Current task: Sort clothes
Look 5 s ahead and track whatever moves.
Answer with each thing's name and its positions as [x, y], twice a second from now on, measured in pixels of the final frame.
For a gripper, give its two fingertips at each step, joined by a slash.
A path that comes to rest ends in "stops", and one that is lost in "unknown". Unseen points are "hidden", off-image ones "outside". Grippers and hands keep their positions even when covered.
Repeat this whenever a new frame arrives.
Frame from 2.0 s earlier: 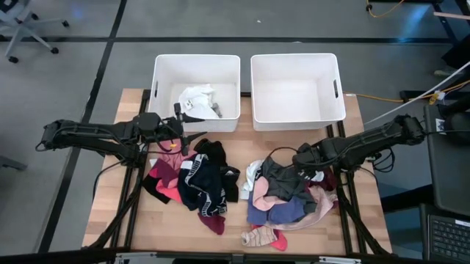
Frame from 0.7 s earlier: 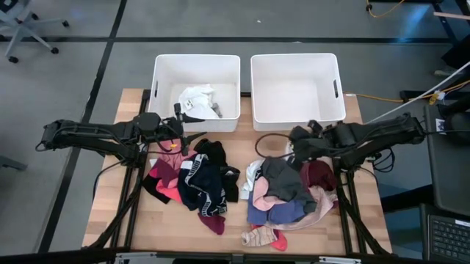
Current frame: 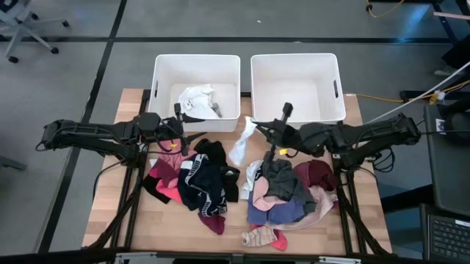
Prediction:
white sock: [242, 142] [233, 103] [228, 86] [224, 69] [219, 72] [216, 95] [219, 103] [223, 109] stops
robot's right gripper: [251, 122]/[252, 121] [234, 87]/[234, 87] [228, 65]/[229, 64] [224, 44]/[225, 43] [218, 66]/[218, 65] [218, 84]/[223, 74] [224, 92]/[231, 79] [237, 109]/[241, 97] [242, 166]/[242, 153] [249, 179]/[248, 167] [250, 179]/[250, 169]

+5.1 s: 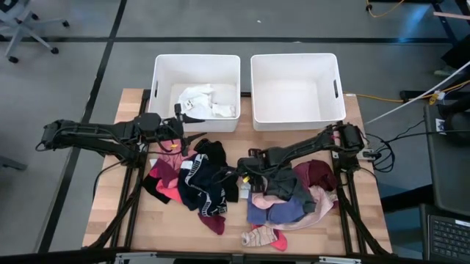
white cloth: [250, 177] [249, 177] [247, 173] [242, 156] [232, 131] [227, 105] [224, 86] [221, 92] [219, 98] [218, 105] [217, 109]
robot's right gripper: [250, 178]/[250, 170] [248, 172]/[248, 171] [245, 162]/[245, 161] [245, 143]/[245, 143] [236, 122]/[236, 121] [231, 89]/[232, 88] [228, 64]/[228, 64] [221, 76]/[224, 70] [224, 91]/[231, 79] [229, 100]/[235, 87] [229, 142]/[230, 128]

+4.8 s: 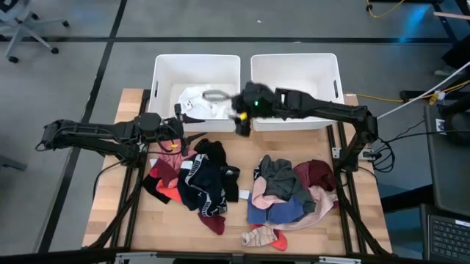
black garment: [220, 167] [220, 167] [220, 167] [220, 166] [220, 164] [226, 155] [232, 146] [231, 133] [231, 110] [239, 83] [237, 64]
robot's right gripper: [229, 121]/[232, 107] [231, 168]/[231, 153] [228, 179]/[228, 166] [230, 172]/[230, 165] [234, 167]/[234, 166] [236, 153]/[236, 152] [239, 136]/[240, 135] [234, 115]/[235, 114] [240, 80]/[240, 79] [259, 45]/[260, 44] [238, 27]/[238, 27]

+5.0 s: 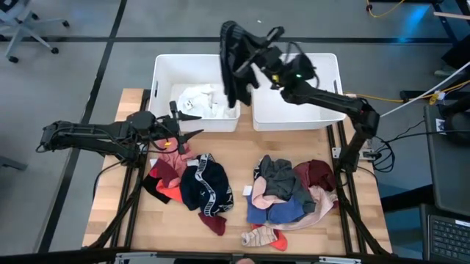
black garment: [237, 64] [229, 78] [221, 92] [217, 99] [216, 104] stops
gray underwear with lettered waistband: [283, 182] [283, 182] [283, 182] [283, 182] [283, 182] [283, 182] [283, 182] [283, 182] [283, 182] [283, 181] [277, 174]
pink sock: [264, 197] [264, 197] [264, 197] [264, 197] [264, 197] [264, 197] [264, 197] [264, 197] [264, 196] [263, 193] [257, 186]
blue garment: [275, 210] [275, 210] [275, 210] [275, 210] [275, 210] [275, 210] [275, 210] [275, 210] [275, 210] [274, 208] [269, 202]
robot's right gripper: [238, 27]/[238, 27] [216, 51]/[217, 51] [221, 76]/[222, 75] [220, 83]/[225, 73] [230, 104]/[234, 90] [247, 153]/[247, 139] [264, 167]/[266, 155] [264, 169]/[267, 158] [266, 169]/[267, 162] [264, 161]/[264, 160] [252, 152]/[252, 151]

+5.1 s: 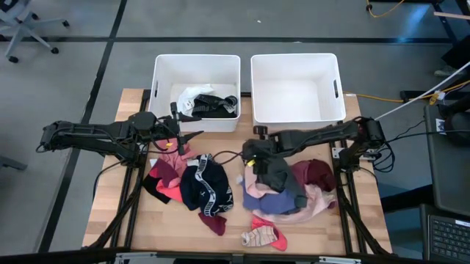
gray underwear with lettered waistband: [276, 173] [258, 155] [252, 139] [245, 121] [239, 103] [230, 90] [220, 91] [215, 95] [216, 99] stops
pink sock: [256, 184] [242, 169] [230, 162] [227, 163] stops
blue garment: [268, 200] [254, 183] [245, 162] [242, 160] stops
pale pink garment: [303, 205] [286, 194] [275, 185] stops
maroon garment: [311, 177] [300, 175] [292, 173] stops
robot's right gripper: [250, 150]/[250, 149] [242, 134]/[242, 133] [242, 117]/[242, 116] [245, 95]/[245, 95] [238, 68]/[238, 67] [227, 28]/[228, 27] [207, 26]/[208, 25] [203, 61]/[203, 61] [210, 77]/[212, 72] [213, 86]/[218, 73] [226, 109]/[230, 94]

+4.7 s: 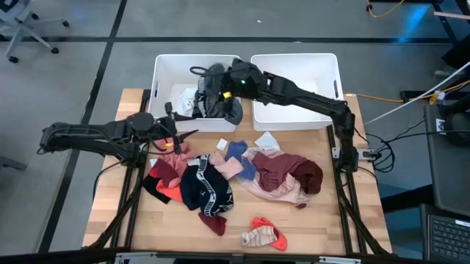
white ankle sock: [266, 144] [266, 144] [266, 144] [266, 144] [266, 150] [265, 158] [265, 163] [264, 166] [264, 166] [258, 159] [248, 147]
blue garment: [240, 159] [240, 159] [240, 159] [240, 159] [242, 165] [245, 171] [248, 175] stops
pale pink garment: [274, 183] [274, 183] [274, 183] [274, 183] [278, 191] [283, 199] [287, 202] [290, 205] [290, 205] [288, 202] [286, 201]
maroon garment: [289, 172] [289, 172] [289, 172] [289, 172] [291, 178] [294, 184] [298, 186] stops
robot's right gripper: [214, 89]/[219, 75] [237, 133]/[239, 118] [251, 180]/[250, 166] [268, 162]/[272, 150] [267, 166]/[273, 157] [274, 182]/[277, 171] [268, 162]/[276, 154] [271, 163]/[276, 157] [273, 158]/[274, 158] [259, 151]/[259, 151] [247, 139]/[247, 138]

